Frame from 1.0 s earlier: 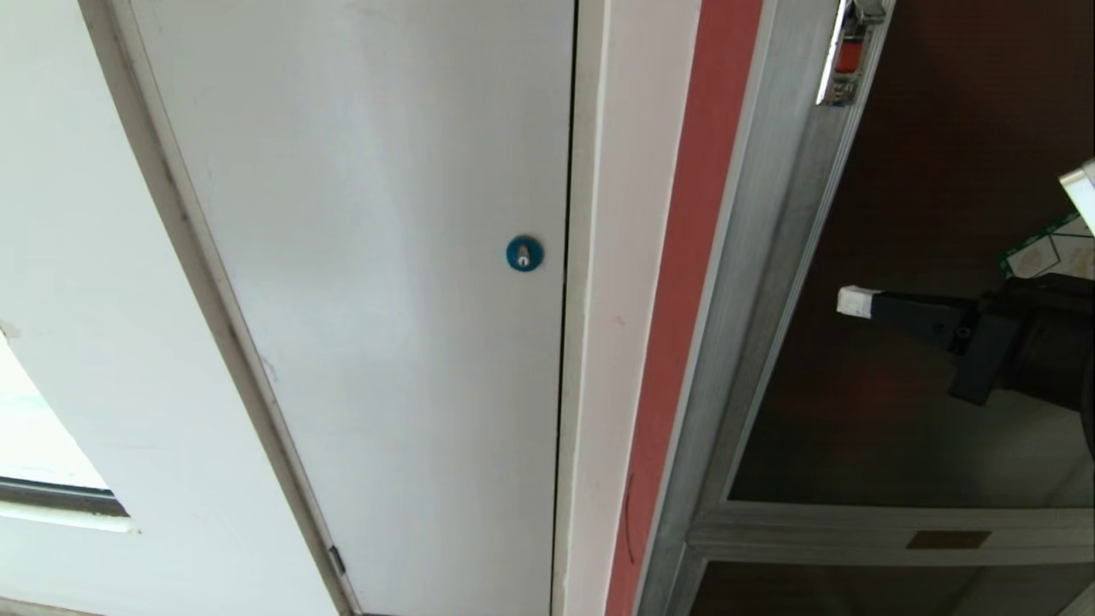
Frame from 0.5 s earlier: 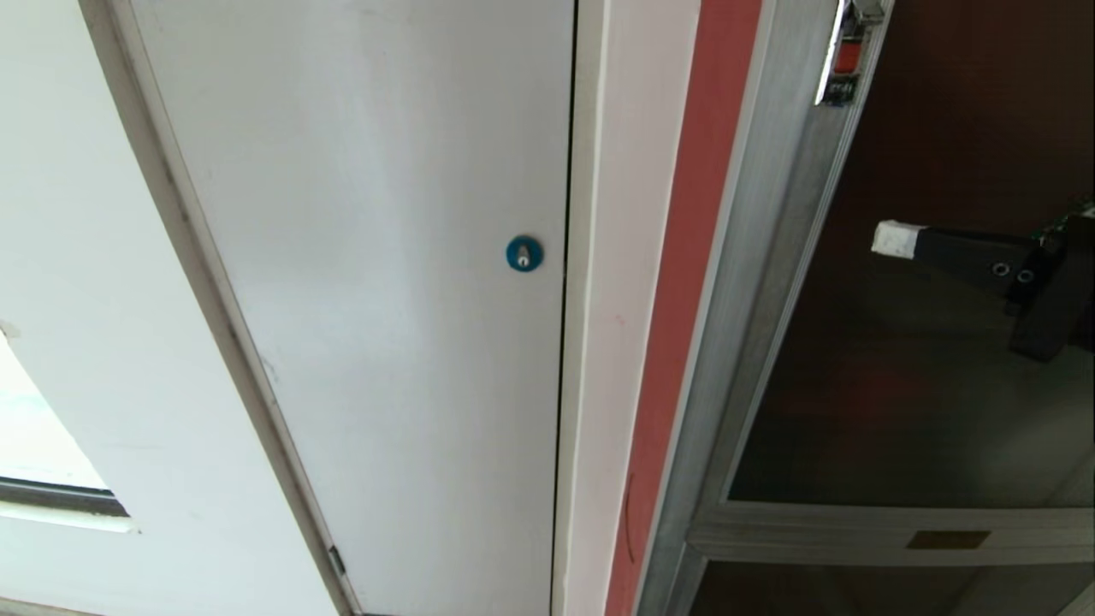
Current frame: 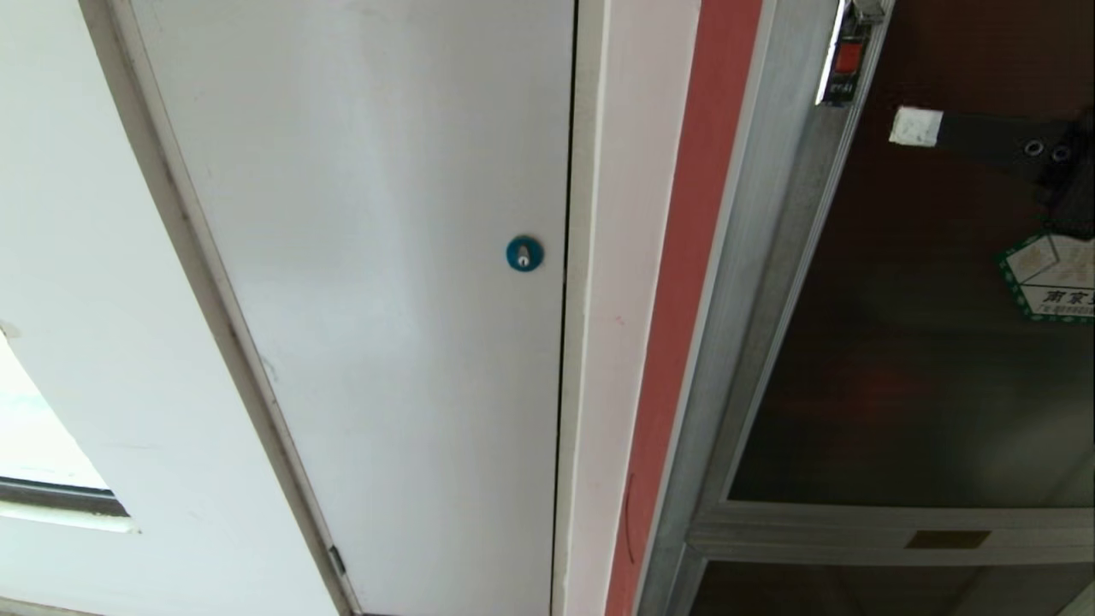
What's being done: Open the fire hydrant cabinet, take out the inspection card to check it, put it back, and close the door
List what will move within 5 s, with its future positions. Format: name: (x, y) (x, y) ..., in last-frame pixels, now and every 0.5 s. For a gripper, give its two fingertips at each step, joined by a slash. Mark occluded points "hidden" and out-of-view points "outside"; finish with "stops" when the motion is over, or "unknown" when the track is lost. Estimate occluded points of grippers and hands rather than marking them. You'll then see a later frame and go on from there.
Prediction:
robot's right gripper: (956, 70)/(957, 70) outside outside outside outside (878, 24)/(879, 24) (885, 24)/(886, 24) outside outside outside outside

